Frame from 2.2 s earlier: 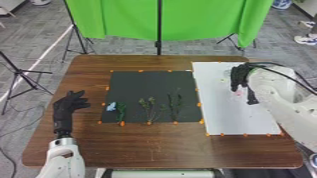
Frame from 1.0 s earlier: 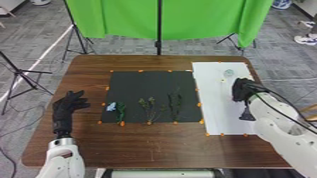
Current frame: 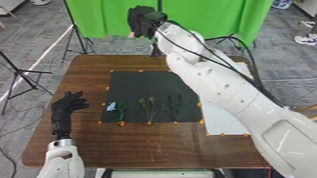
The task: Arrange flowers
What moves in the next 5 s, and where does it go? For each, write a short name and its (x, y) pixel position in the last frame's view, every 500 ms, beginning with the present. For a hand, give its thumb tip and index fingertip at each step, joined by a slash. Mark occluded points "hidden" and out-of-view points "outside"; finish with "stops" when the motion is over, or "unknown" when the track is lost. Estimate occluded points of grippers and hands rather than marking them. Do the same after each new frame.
pink flower: (133, 34) (125, 62) (117, 89) (118, 94) (122, 94) stops
right hand: (137, 36)/(132, 32) (129, 63)/(123, 60) (121, 89)/(115, 87) (121, 94)/(114, 93) (127, 93)/(118, 94) (128, 89)/(114, 90) (165, 62)/(160, 55) (227, 19)/(241, 0) (243, 58)/(251, 51) (251, 83)/(253, 81) (254, 99)/(250, 98)

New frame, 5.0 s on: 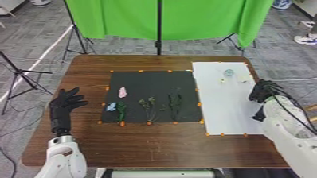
right hand: (254, 99)/(250, 98) (237, 66)/(233, 63) (214, 55)/(210, 50) (183, 75)/(178, 71) (152, 95)/(147, 92) (147, 99)/(140, 97) (149, 99)/(139, 96) (154, 54)/(154, 39) (191, 41)/(197, 29) (216, 59)/(218, 55) (220, 72)/(217, 70)

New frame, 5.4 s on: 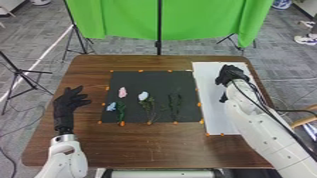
small white daisy: hidden hidden hidden (161, 75) (154, 90) (156, 95) (158, 99) (160, 100) (163, 101) stops
right hand: (222, 82)/(216, 83) (224, 87)/(221, 85) (209, 74)/(205, 71) (164, 75)/(160, 73) (157, 90)/(152, 88) (159, 95)/(154, 92) (161, 98)/(154, 95) (185, 85)/(178, 83) (215, 68)/(208, 67) (235, 64)/(228, 66) (242, 77)/(234, 79)

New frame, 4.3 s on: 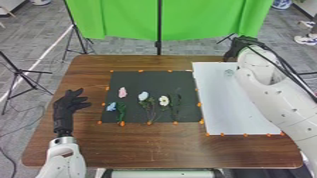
large cream flower: hidden hidden hidden hidden (225, 64) (190, 78) (169, 88) (171, 91) stops
right hand: (232, 59)/(225, 60) (239, 72)/(232, 74) (244, 83)/(238, 84) (242, 81)/(238, 79) (229, 68)/(224, 64) (195, 80)/(192, 76) (176, 89)/(172, 85) (177, 92)/(172, 88) (178, 93)/(171, 89) (181, 92)/(173, 89) (188, 82)/(178, 80)

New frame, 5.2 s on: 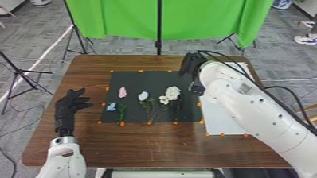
round blue-green flower: hidden hidden hidden hidden hidden hidden (217, 74) (205, 70) (193, 84) (187, 94) (187, 97)
right hand: (191, 78)/(180, 75) (224, 71)/(217, 73) (227, 75)/(220, 78) (229, 76)/(224, 78) (231, 73)/(226, 74) (227, 78)/(222, 76) (223, 78)/(220, 75) (211, 74)/(208, 71) (200, 88)/(197, 83) (193, 97)/(191, 92) (188, 104)/(191, 97)

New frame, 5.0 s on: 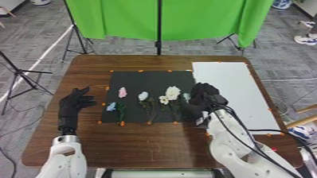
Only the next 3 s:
round blue-green flower: (187, 97) (187, 106) (184, 108) stops
left hand: (94, 97)/(97, 103) (94, 98)/(98, 103) (95, 98)/(98, 103) (96, 97)/(100, 103) (108, 95)/(111, 100) (117, 73)/(120, 79) (114, 73)/(117, 80)
right hand: (188, 104)/(191, 97) (190, 111)/(192, 104) (188, 102)/(192, 98) (201, 61)/(209, 61) (242, 32)/(248, 17) (233, 57)/(234, 45) (233, 70)/(233, 59)

